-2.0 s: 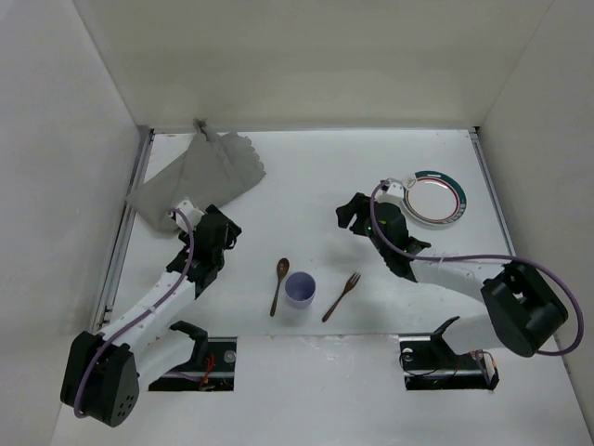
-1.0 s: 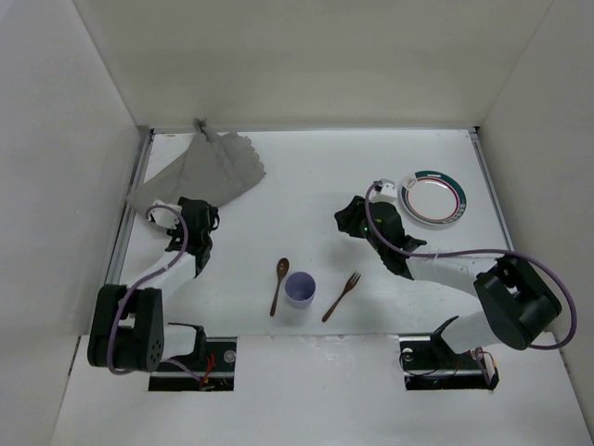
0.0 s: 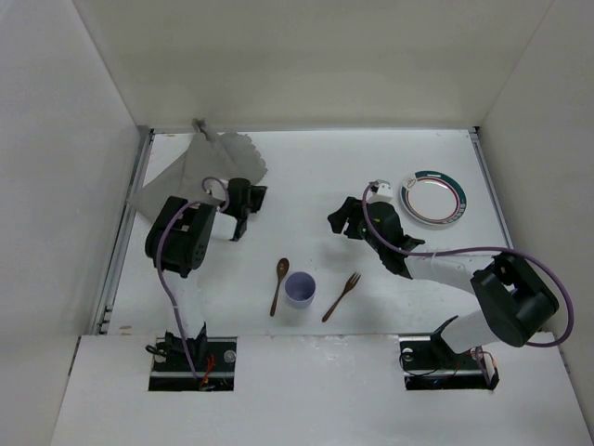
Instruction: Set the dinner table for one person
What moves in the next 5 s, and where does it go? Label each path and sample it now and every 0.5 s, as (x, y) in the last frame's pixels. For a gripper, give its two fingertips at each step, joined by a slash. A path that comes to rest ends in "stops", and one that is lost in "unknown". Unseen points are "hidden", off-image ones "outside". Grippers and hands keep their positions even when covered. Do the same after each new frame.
gray cloth placemat: (200, 178) (200, 178) (200, 178) (208, 176) (252, 177) (265, 177) (265, 177) (266, 178) (278, 181) (310, 187) (308, 190)
robot's left gripper: (264, 190)/(265, 187) (254, 193)/(261, 179) (214, 208)/(218, 190) (224, 198)/(224, 195) (293, 197)/(294, 195) (292, 210)/(298, 198) (244, 230)/(249, 217) (217, 235)/(224, 217) (217, 225)/(223, 211) (238, 224)/(240, 221) (224, 227)/(233, 216)
robot's right gripper: (329, 216)/(347, 219) (328, 214)/(346, 216) (325, 216)/(343, 218) (321, 218)/(339, 220) (322, 216)/(341, 219) (320, 200)/(338, 211) (312, 184)/(323, 192) (313, 189)/(325, 195) (338, 201)/(338, 201) (365, 233)/(366, 233) (368, 219)/(383, 227)

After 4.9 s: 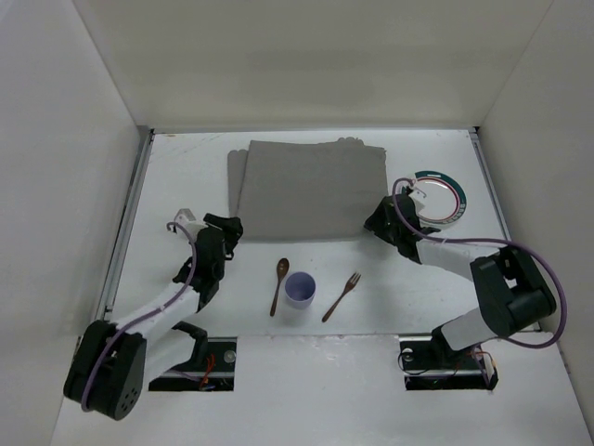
gray cloth placemat: (308, 190) (308, 190) (308, 191) (310, 192) (302, 191) (274, 191) (272, 192) (273, 191) (282, 189) (291, 194) (296, 200)
robot's left gripper: (228, 230)/(236, 218) (236, 179)/(249, 170) (246, 155)/(254, 151) (252, 151)/(255, 150) (235, 133)/(237, 132) (192, 176)/(197, 171) (173, 193)/(184, 180) (190, 192)/(197, 182) (209, 178)/(214, 172) (228, 176)/(232, 172) (201, 188)/(211, 176)
robot's right gripper: (368, 221)/(382, 229) (370, 213)/(374, 215) (342, 229)/(351, 231) (328, 234)/(338, 236) (323, 236)/(339, 238) (332, 224)/(353, 228) (345, 195)/(365, 205) (344, 191)/(361, 199) (360, 196)/(364, 197) (373, 220)/(374, 220) (375, 221)/(379, 224)

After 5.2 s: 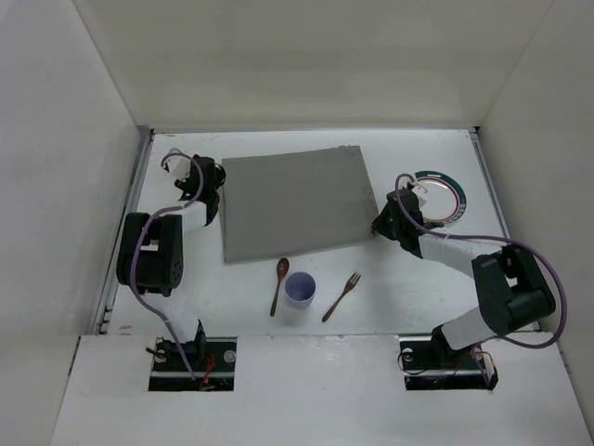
purple cup: (300, 289) (300, 289) (300, 289) (300, 287) (312, 253) (336, 179) (343, 155) (345, 161) stops
robot's left gripper: (204, 183)/(214, 170) (222, 184)/(230, 175) (202, 193)/(216, 178) (222, 221)/(233, 213) (219, 228)/(232, 218) (229, 225)/(245, 218) (233, 229)/(249, 221) (234, 231)/(251, 224) stops
robot's right gripper: (374, 222)/(379, 225) (380, 223)/(388, 228) (319, 250)/(334, 245) (307, 274)/(319, 266) (315, 260)/(315, 260) (357, 146)/(357, 146) (358, 150)/(358, 150) (357, 156)/(359, 156) (363, 139)/(380, 143) (447, 218)/(454, 231) (447, 219)/(451, 229)

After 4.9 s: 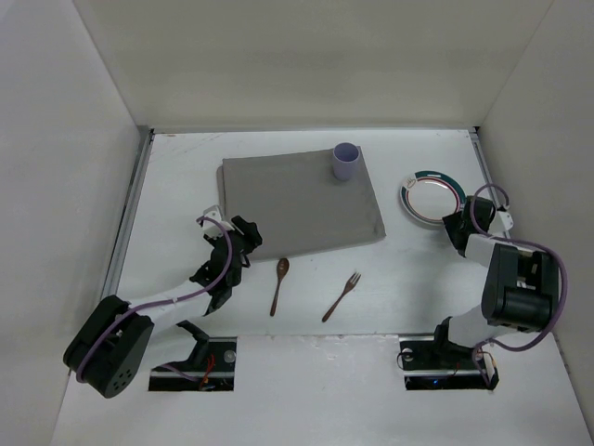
green-rimmed white plate: (432, 198) (438, 187) (393, 155) (302, 187) (278, 202) stops
wooden spoon: (278, 285) (278, 285) (278, 285) (278, 285) (278, 285) (278, 285) (278, 285) (278, 285) hidden (313, 236) (333, 208)
robot's left gripper: (237, 230)/(253, 223) (238, 231)/(255, 223) (227, 227)/(243, 219) (198, 233)/(210, 220) (200, 236)/(212, 224) (217, 237)/(230, 227) (266, 243)/(272, 242) (269, 278)/(282, 279) (273, 286)/(278, 286) (318, 230)/(322, 230) (340, 205)/(343, 204)
robot's right gripper: (449, 220)/(454, 231) (446, 213)/(446, 214) (437, 162)/(437, 162) (308, 198)/(309, 198) (303, 198)/(304, 199) (303, 198)/(316, 204) (342, 201)/(343, 201) (377, 215)/(384, 217) (372, 216)/(379, 218) (373, 215)/(381, 217) (377, 214)/(385, 217)

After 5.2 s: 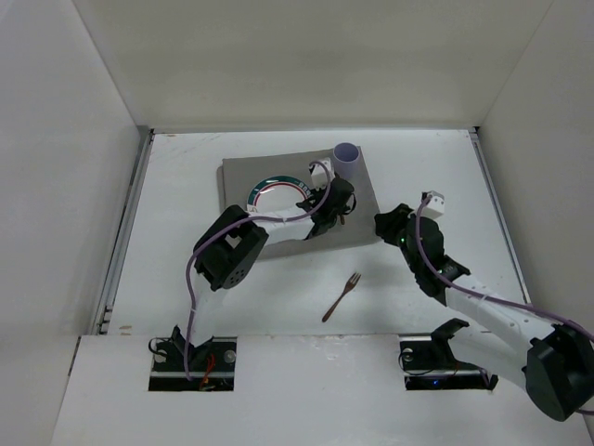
robot's left gripper: (337, 200)/(340, 199) (334, 202)/(337, 201) (330, 204)/(339, 201) (337, 242)/(348, 245) (324, 291)/(338, 300) (337, 301)/(341, 305) (290, 238)/(294, 238) (240, 229)/(244, 228) (237, 221)/(240, 220) (235, 221)/(240, 220) (220, 216)/(246, 211)

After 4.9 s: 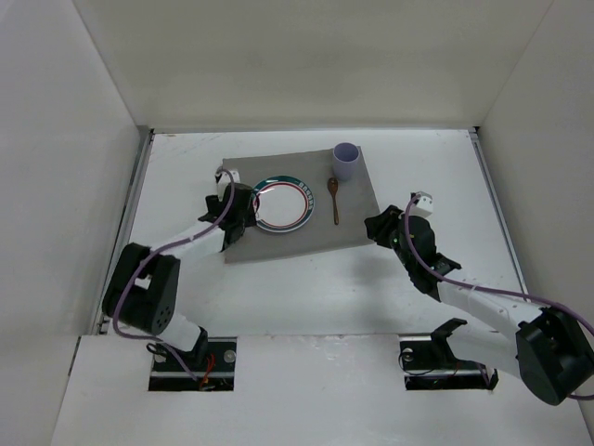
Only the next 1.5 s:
robot's left gripper: (223, 219)/(245, 216) (203, 221)/(238, 209) (187, 246)/(218, 226) (179, 261)/(204, 235)

